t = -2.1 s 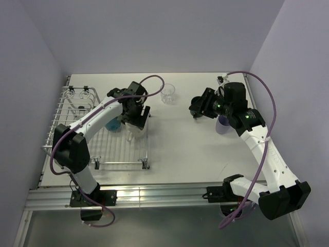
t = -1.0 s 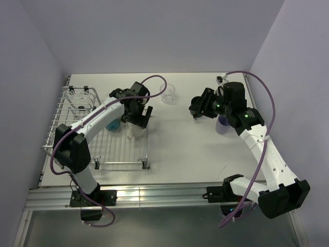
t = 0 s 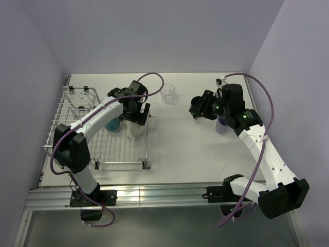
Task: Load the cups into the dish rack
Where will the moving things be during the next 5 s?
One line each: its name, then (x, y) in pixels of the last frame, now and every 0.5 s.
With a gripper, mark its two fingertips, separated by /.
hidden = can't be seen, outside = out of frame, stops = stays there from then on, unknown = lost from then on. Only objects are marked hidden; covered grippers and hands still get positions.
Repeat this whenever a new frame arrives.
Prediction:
dark green mug: (198, 108) (198, 108) (198, 108) (198, 108) (198, 108) (199, 108) (197, 106) (180, 102) (172, 100) (169, 101) (166, 104)
robot's left gripper: (123, 120)/(140, 124) (125, 118)/(142, 122) (126, 114)/(144, 118) (116, 95)/(136, 97) (109, 97)/(130, 99) (111, 100)/(132, 102) (119, 106)/(138, 107) (136, 98)/(151, 100) (146, 96)/(157, 102) (152, 95)/(159, 105) (158, 100)/(163, 111)
robot's right gripper: (190, 110)/(196, 112) (192, 109)/(198, 112) (193, 109)/(200, 111) (191, 95)/(198, 98) (190, 96)/(196, 97) (190, 105)/(196, 106) (191, 104)/(191, 104) (178, 94)/(178, 94) (173, 96)/(173, 96) (173, 97)/(173, 97) (169, 100)/(169, 100)

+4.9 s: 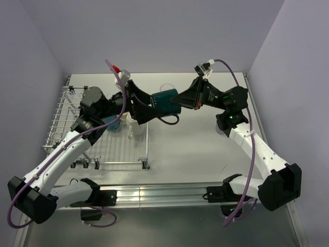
dark green mug: (166, 104) (165, 103) (164, 105) (161, 107) (154, 109) (142, 114) (125, 124) (114, 133) (115, 137) (114, 139) (114, 141)
robot's left gripper: (158, 100)/(163, 111) (158, 100)/(163, 111) (157, 103)/(162, 113) (153, 105)/(160, 113) (144, 111)/(155, 116) (132, 113)/(145, 118) (108, 129)/(126, 130) (102, 133)/(121, 134) (106, 136)/(124, 137) (105, 140)/(123, 140) (105, 140)/(122, 139)
robot's right gripper: (170, 100)/(170, 100) (168, 99)/(168, 99) (167, 100)/(167, 100) (166, 99)/(166, 100) (166, 99)/(168, 100) (168, 101)/(171, 102) (169, 105)/(173, 106) (168, 107)/(172, 108) (168, 108)/(172, 110) stops

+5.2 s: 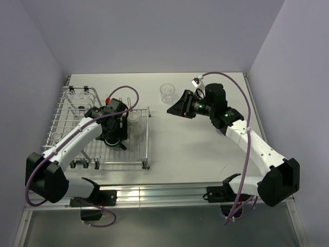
dark green mug: (114, 141) (114, 142) (114, 142) (114, 142) (114, 142) (112, 142) (108, 141) stops
robot's left gripper: (104, 139)/(122, 139) (103, 139)/(122, 139) (101, 135)/(121, 134) (122, 135)/(138, 137) (131, 141)/(141, 143) (123, 144)/(130, 144) (118, 141)/(123, 140) (118, 140)/(124, 139) (120, 141)/(126, 141) (122, 137)/(130, 136) (119, 136)/(128, 136)

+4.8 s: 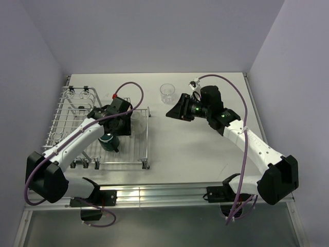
clear glass tumbler: (168, 94) (168, 94) (168, 94) (168, 94) (168, 94) (168, 94) (168, 94) (168, 94) (169, 96) (173, 99) (169, 107)
robot's left gripper: (121, 134)/(129, 134) (117, 140)/(126, 139) (118, 140)/(126, 140) (120, 133)/(131, 132) (122, 118)/(134, 118) (121, 115)/(134, 115) (121, 116)/(134, 116) (122, 116)/(134, 116) (123, 117)/(136, 117) (125, 115)/(140, 115) (131, 104)/(147, 104)
robot's right gripper: (166, 115)/(171, 116) (166, 115)/(171, 116) (166, 115)/(171, 116) (168, 115)/(173, 116) (170, 90)/(177, 92) (164, 86)/(170, 86) (159, 92)/(165, 92) (158, 94)/(165, 93) (163, 96)/(163, 96) (168, 93)/(168, 93) (174, 90)/(174, 90)

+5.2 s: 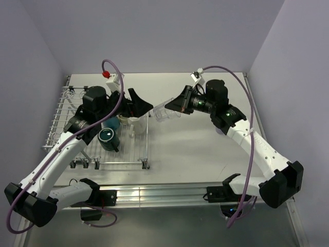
clear glass tumbler: (167, 110) (160, 112) (158, 110) (157, 108) (157, 108) (152, 109) (138, 114) (125, 126) (128, 134) (134, 137) (136, 138)
robot's left gripper: (139, 105)/(152, 106) (147, 105)/(156, 109) (150, 109)/(156, 115) (149, 112)/(154, 116) (150, 112)/(155, 116) (144, 113)/(151, 116) (120, 115)/(133, 115) (117, 132)/(131, 134) (119, 137)/(133, 140) (123, 140)/(137, 144) (127, 139)/(140, 143)
robot's right gripper: (166, 105)/(166, 105) (162, 107)/(162, 107) (161, 104)/(161, 104) (161, 104)/(161, 104) (161, 104)/(161, 104) (165, 103)/(167, 104) (175, 104)/(180, 106) (179, 104)/(186, 106) (181, 106)/(188, 108) (185, 106)/(192, 108) (187, 107)/(194, 109)

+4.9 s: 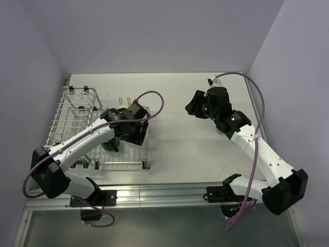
lavender plastic cup: (224, 124) (224, 124) (224, 124) (224, 124) (224, 124) (224, 124) (220, 123) (194, 114) (166, 108) (161, 111) (159, 113)
robot's left gripper: (126, 140)/(140, 143) (128, 140)/(142, 144) (127, 138)/(145, 144) (127, 135)/(145, 140) (124, 120)/(144, 124) (125, 119)/(144, 123) (125, 119)/(144, 124) (130, 116)/(147, 119) (141, 107)/(154, 114) (145, 106)/(157, 114) (150, 110)/(157, 116)
robot's right gripper: (186, 107)/(194, 109) (188, 107)/(195, 109) (188, 108)/(196, 109) (194, 108)/(202, 110) (212, 109)/(219, 112) (215, 113)/(222, 116) (217, 119)/(217, 119) (188, 107)/(188, 107) (169, 104)/(169, 104) (168, 106)/(168, 106) (165, 107)/(165, 107)

